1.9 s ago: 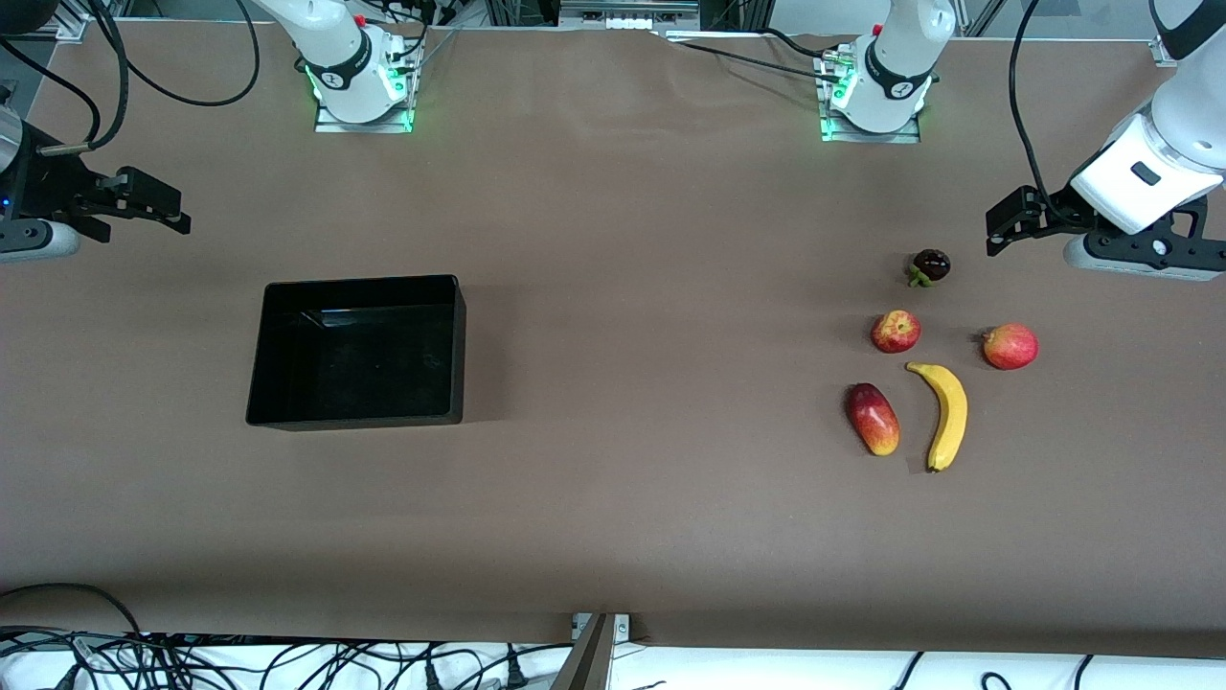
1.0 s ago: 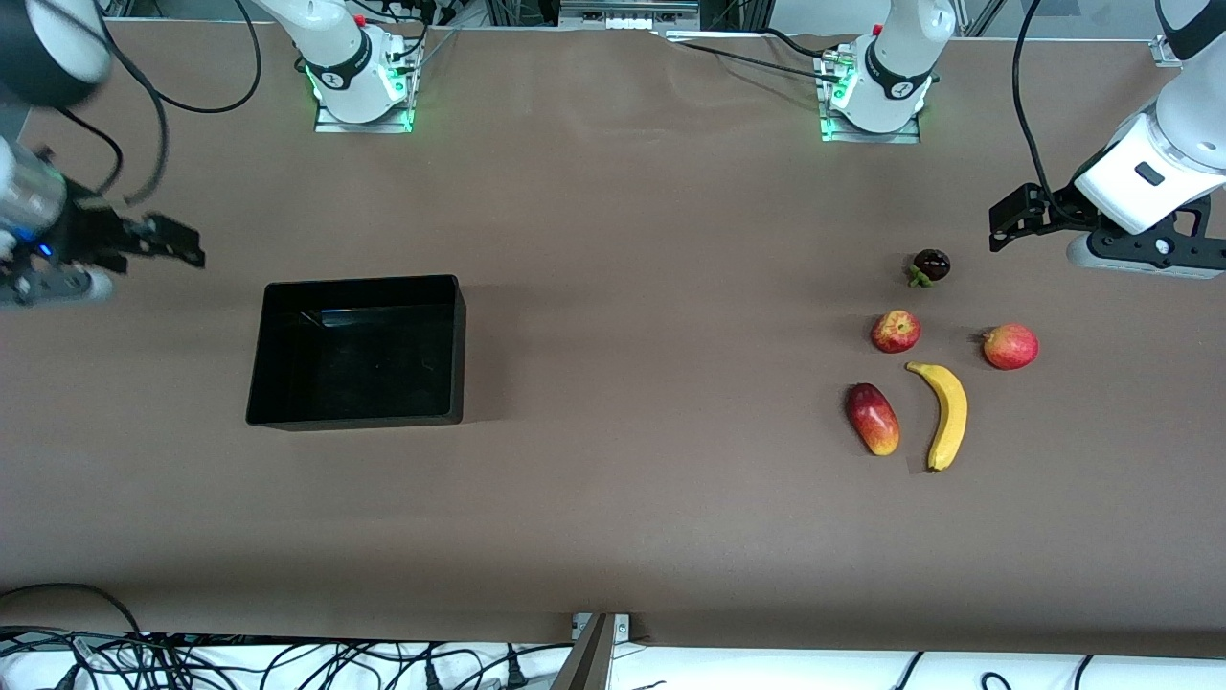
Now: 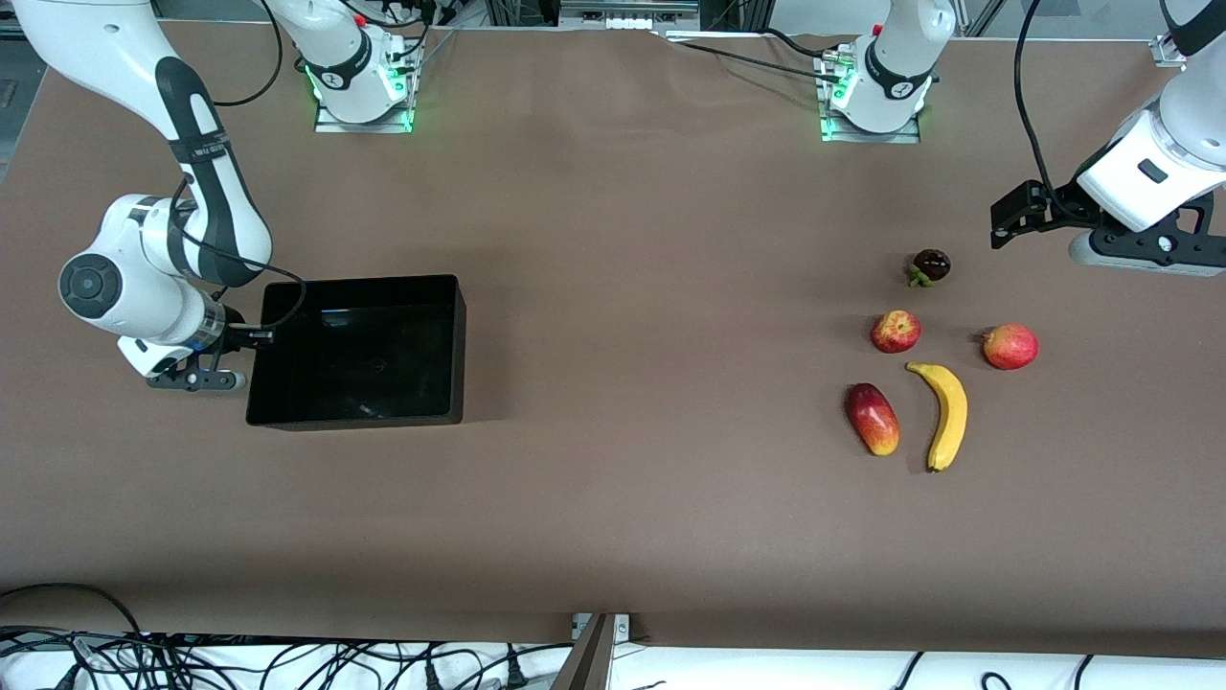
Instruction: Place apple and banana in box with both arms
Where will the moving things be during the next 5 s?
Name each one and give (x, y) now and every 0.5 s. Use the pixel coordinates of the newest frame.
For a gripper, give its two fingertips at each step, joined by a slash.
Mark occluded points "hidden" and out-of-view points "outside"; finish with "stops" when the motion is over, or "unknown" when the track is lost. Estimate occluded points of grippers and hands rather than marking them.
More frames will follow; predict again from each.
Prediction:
black box: (356, 353) (416, 344) (475, 336) (534, 328) (668, 336) (729, 343) stops
robot's left gripper: (996, 243)/(1072, 250) (995, 247)/(1072, 254) (993, 247)/(1070, 254) (992, 247)/(1069, 253) (992, 245)/(1069, 252) (990, 244)/(1067, 251) (983, 241)/(1060, 248) (969, 252)/(1041, 257) (930, 318)/(989, 324) (897, 329)/(948, 335) (877, 336)/(926, 341)
robot's right gripper: (234, 345)/(282, 347) (267, 343)/(276, 344) (295, 357)/(297, 357) (413, 339)/(415, 338) (591, 319)/(593, 319) (629, 329)/(631, 329) (627, 329)/(646, 329) (552, 352)/(611, 355) (304, 303)/(374, 305) (180, 239)/(250, 238) (173, 239)/(242, 238)

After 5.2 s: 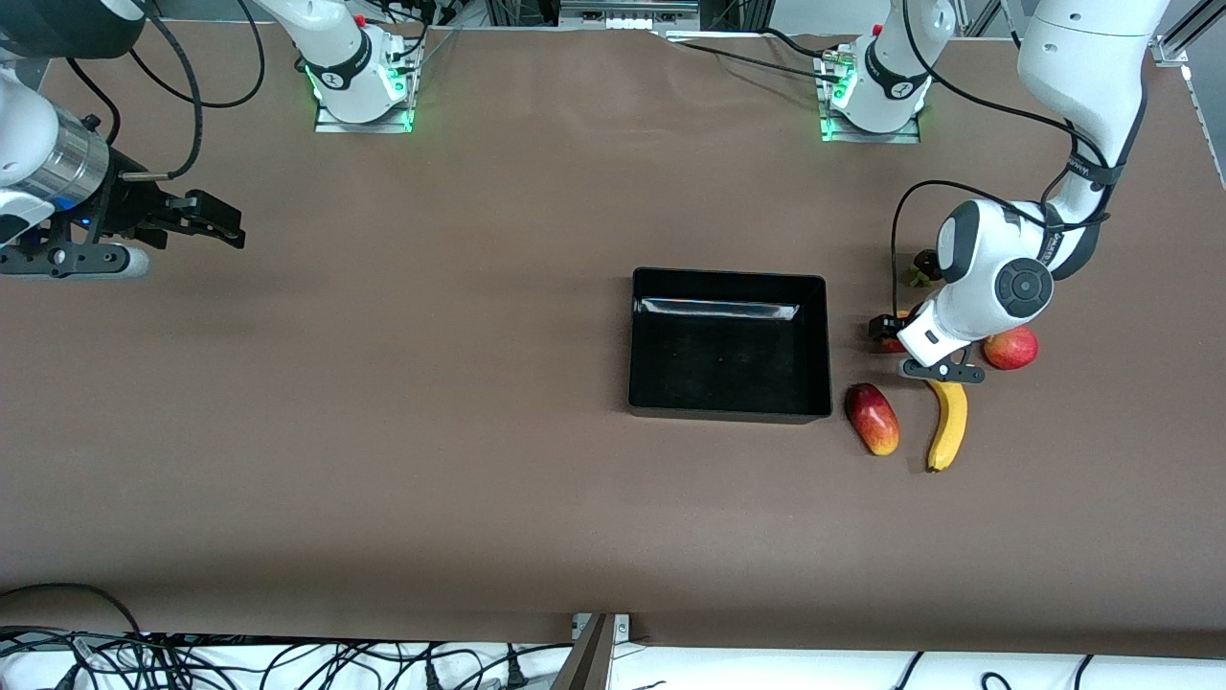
red-yellow apple: (896, 332) (899, 327) (849, 306) (798, 318) hidden hidden (770, 322) (770, 322) (770, 322) hidden hidden
yellow banana: (946, 410) (946, 410) (946, 410) (946, 410) (946, 410) (946, 410) (947, 410) (949, 410) (952, 410) (898, 384) (823, 348)
robot's left gripper: (875, 336)/(919, 341) (880, 334)/(916, 339) (820, 313)/(862, 319) (768, 328)/(805, 333) (749, 326)/(784, 331) (750, 328)/(801, 335) (866, 354)/(926, 368) (939, 409)/(992, 431) (943, 416)/(971, 428) (945, 414)/(963, 421) (869, 364)/(889, 372)

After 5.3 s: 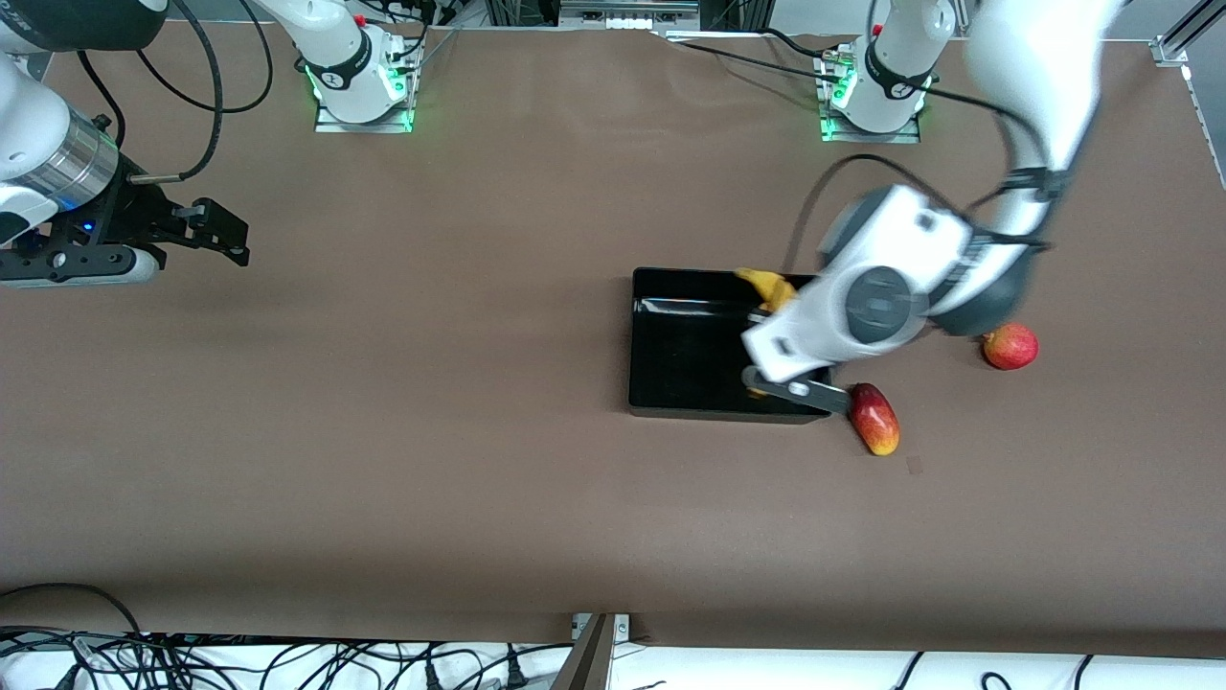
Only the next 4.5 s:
yellow banana: (776, 326) (705, 323) (703, 341) stops
robot's left gripper: (771, 333)/(791, 339) (700, 324)/(718, 329) (701, 347)/(718, 351) (693, 349)/(728, 356) (743, 339)/(804, 346) (906, 306)/(983, 312) (1017, 263)/(1093, 256) (1001, 249)/(1075, 243) (1001, 253)/(1074, 248) unknown

